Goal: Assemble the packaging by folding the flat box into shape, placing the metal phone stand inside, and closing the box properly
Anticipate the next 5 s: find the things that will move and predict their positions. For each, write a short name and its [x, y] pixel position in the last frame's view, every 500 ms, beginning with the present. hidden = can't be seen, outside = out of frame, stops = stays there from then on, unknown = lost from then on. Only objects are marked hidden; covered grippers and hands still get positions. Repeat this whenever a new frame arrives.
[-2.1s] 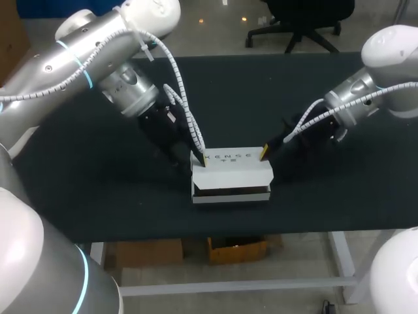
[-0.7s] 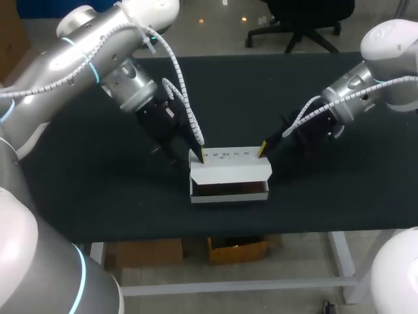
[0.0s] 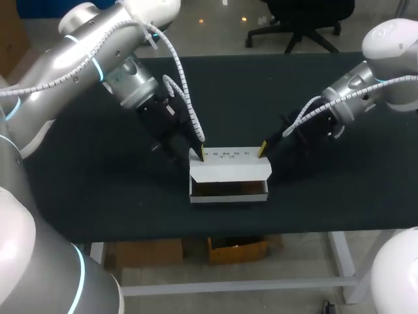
robot's left gripper: [194, 160] [194, 160] [194, 160] [193, 161] [193, 161] [194, 158] [194, 156] [195, 153] stops
robot's right gripper: [268, 160] [268, 161] [267, 160] [265, 159] [266, 158] [266, 157] [266, 157] [266, 155] stops

